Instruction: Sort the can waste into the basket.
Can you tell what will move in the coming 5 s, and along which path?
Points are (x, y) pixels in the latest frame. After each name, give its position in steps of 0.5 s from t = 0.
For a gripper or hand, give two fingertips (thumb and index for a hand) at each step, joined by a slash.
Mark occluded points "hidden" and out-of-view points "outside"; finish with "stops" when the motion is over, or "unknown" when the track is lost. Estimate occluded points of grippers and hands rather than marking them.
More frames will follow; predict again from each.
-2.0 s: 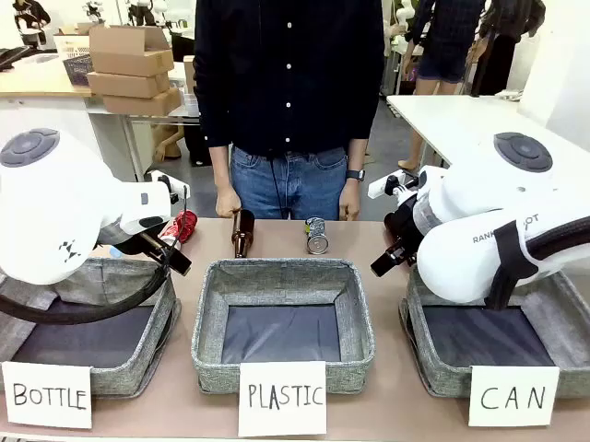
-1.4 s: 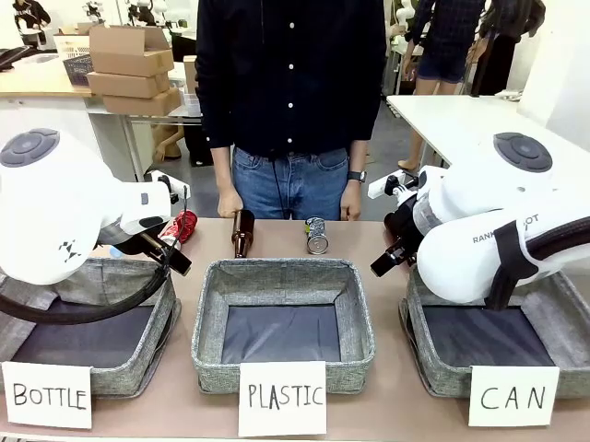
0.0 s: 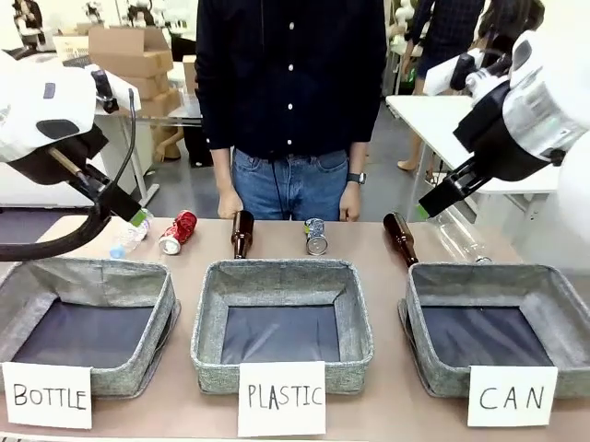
brown glass bottle: (401, 238) (401, 238) (401, 238) (401, 238) (363, 150) (324, 62) (273, 51) (201, 156) (130, 261) (93, 323) (95, 327)
hand on the left: (241, 215)/(233, 222) (241, 215)/(233, 222) (240, 215)/(233, 222) (240, 215)/(232, 222) (250, 149)/(250, 161) (260, 84)/(268, 99) (245, 82)/(251, 97) (191, 176)/(181, 182) (137, 270)/(110, 267) (109, 316)/(74, 312) (143, 255)/(119, 263)
hand on the right: (342, 219)/(349, 223) (341, 216)/(346, 221) (348, 215)/(355, 222) (389, 227)/(416, 234) (354, 142)/(371, 150) (318, 58)/(326, 66) (302, 35)/(304, 42) (316, 102)/(317, 109) (329, 170)/(330, 176) (335, 211)/(336, 217) (330, 216)/(333, 221)
robot's left gripper: (140, 220)/(104, 192) (83, 206)/(82, 213) (2, 115)/(38, 166) (6, 118)/(41, 169) (4, 119)/(39, 170) (21, 123)/(49, 172) (52, 128)/(70, 174) outside outside outside outside
robot's right gripper: (465, 182)/(424, 209) (502, 214)/(469, 194) (555, 168)/(566, 105) (549, 179)/(555, 118) (554, 177)/(561, 115) stops

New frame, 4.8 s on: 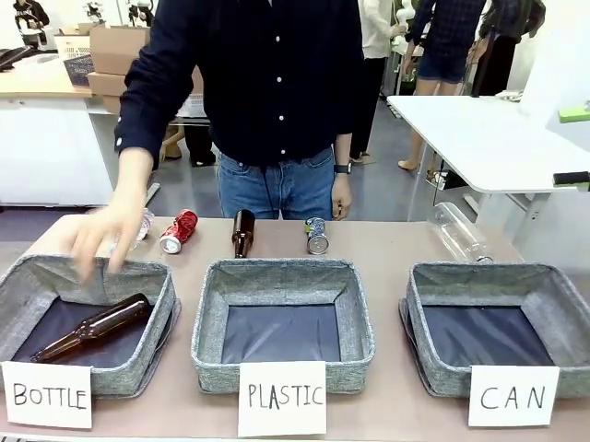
large clear plastic bottle: (459, 235) (459, 235) (459, 235) (459, 235) (455, 233) (432, 222) (377, 157) (300, 109) (263, 182) (277, 331) (281, 328)
hand on the left: (114, 271)/(84, 279) (187, 232)/(173, 240) (218, 218)/(211, 225) (227, 217)/(220, 224) (237, 215)/(230, 223) (239, 215)/(231, 223) (240, 215)/(232, 223) (236, 215)/(229, 223) (231, 215)/(225, 223) (227, 216)/(218, 219) (226, 216)/(218, 222)
hand on the right: (334, 215)/(336, 220) (324, 217)/(330, 221) (321, 218)/(328, 222) (329, 218)/(336, 223) (363, 213)/(371, 219) (378, 206)/(398, 213) (361, 169)/(384, 161) (300, 136)/(323, 144) (270, 180)/(306, 212) (287, 327)/(319, 338) (301, 176)/(303, 193)
robot's left gripper: outside outside (111, 184)/(104, 193) (173, 221)/(158, 218) (176, 216)/(155, 208) (178, 195)/(147, 185) (197, 217)/(169, 212) (196, 233)/(169, 229) (187, 236)/(183, 235) (187, 238)/(182, 237) (190, 234)/(178, 233)

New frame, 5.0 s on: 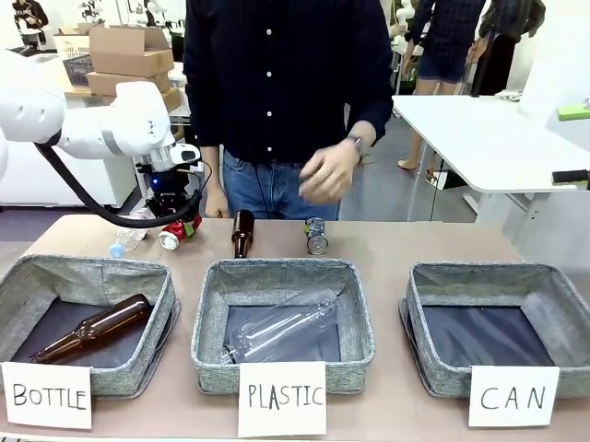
brown glass bottle: (242, 234) (242, 234) (242, 234) (242, 234) (242, 234) (242, 234) (260, 163) (283, 75) (292, 17) (285, 9) hidden
crushed red can: (180, 228) (157, 195) (143, 215) (226, 222) (425, 217) (511, 250) (519, 282) (507, 315) (500, 334) stops
hand on the left: (226, 216)/(218, 222) (227, 218)/(219, 225) (218, 218)/(211, 225) (217, 218)/(210, 225) (231, 219)/(220, 226) (256, 221)/(226, 235) (270, 151)/(252, 165) (281, 62)/(283, 76) (280, 5)/(296, 15) (265, 5)/(284, 8) (259, 9)/(278, 10)
hand on the right: (301, 176)/(303, 193) (331, 217)/(337, 222) (323, 217)/(330, 222) (322, 218)/(329, 223) (328, 219)/(336, 224) (334, 219)/(343, 223) outside outside outside outside (333, 218)/(340, 222)
robot's left gripper: (190, 234)/(178, 233) (165, 206)/(156, 203) (124, 249)/(121, 240) (190, 230)/(187, 221) (471, 237)/(457, 225) (538, 277)/(521, 262) (542, 272)/(525, 258) (535, 305)/(504, 271) (540, 301)/(509, 267) (527, 253)/(486, 231) (362, 100)/(328, 117)
robot's right gripper: (552, 177)/(559, 115) (553, 176)/(559, 114) (553, 176)/(559, 114) (576, 175)/(578, 114) outside outside outside outside outside outside outside

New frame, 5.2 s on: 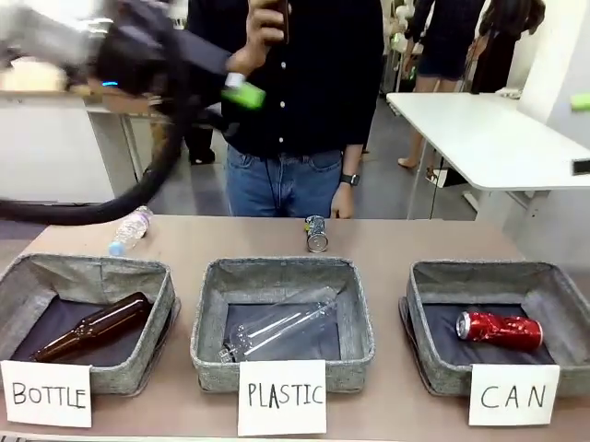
brown glass bottle: (276, 5) (275, 8) (192, 137) (78, 284) (58, 326) stops
small plastic bottle with blue cap: (132, 232) (132, 232) (132, 232) (132, 232) (132, 232) (132, 232) (132, 232) (132, 232) (132, 232) (132, 232) (163, 188)
hand on the left: (257, 0)/(278, 2) (255, 0)/(278, 3) (199, 130)/(176, 135) (93, 276)/(51, 286) (102, 266)/(65, 273) (169, 199)/(154, 209) (212, 217)/(204, 224) (213, 217)/(205, 224) (220, 209)/(213, 217) (197, 211)/(181, 215) (176, 184)/(152, 188)
hand on the right: (332, 216)/(339, 221) (333, 219)/(341, 224) (334, 219)/(341, 223) (334, 217)/(340, 221) (332, 216)/(336, 220) (325, 217)/(331, 222) (317, 217)/(325, 222) (318, 217)/(326, 222) (322, 216)/(329, 221) outside outside
robot's left gripper: (260, 104)/(239, 128) (101, 102)/(110, 148) (87, 102)/(99, 150) stops
robot's right gripper: (571, 170)/(570, 108) (453, 179)/(448, 109) (440, 187)/(434, 118) (442, 185)/(437, 115) (442, 187)/(435, 117) (416, 202)/(382, 165) (362, 224)/(325, 204) (367, 216)/(330, 198) (339, 226)/(305, 221) (329, 239)/(296, 236) (314, 243)/(308, 242)

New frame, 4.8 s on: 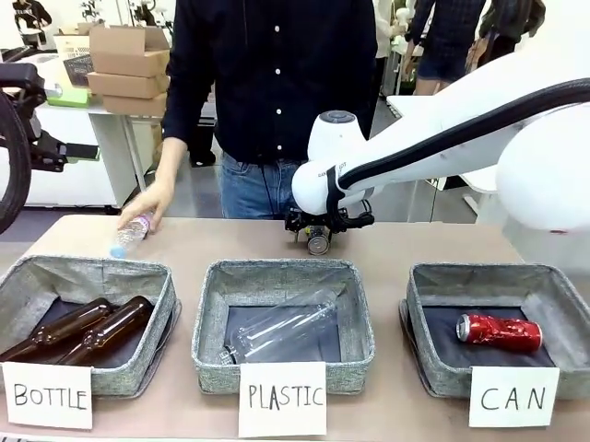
small plastic bottle with blue cap: (132, 232) (209, 121) (270, 29) (266, 14) (265, 12) (245, 166) (236, 306) (238, 324) stops
dark blue and yellow can: (317, 237) (316, 236) (320, 230) (350, 209) (411, 255) (472, 263) (503, 273) (505, 287) (481, 309) (453, 333) (453, 333)
hand on the left: (153, 229)/(119, 228) (211, 115)/(202, 129) (256, 21)/(269, 44) (252, 3)/(266, 20) (249, 0)/(264, 17) (251, 152)/(230, 165) (254, 282)/(230, 304) (258, 197)/(253, 211) (242, 192)/(238, 201) (220, 218)/(213, 225) (225, 218)/(218, 225)
robot's right gripper: (323, 242)/(301, 241) (320, 243)/(302, 241) (319, 243)/(306, 241) (345, 216)/(331, 215) (414, 271)/(398, 271) (469, 271)/(453, 266) (501, 288)/(485, 281) (524, 295)/(483, 277) (528, 295)/(485, 276) (523, 283)/(481, 259) (493, 208)/(498, 150)

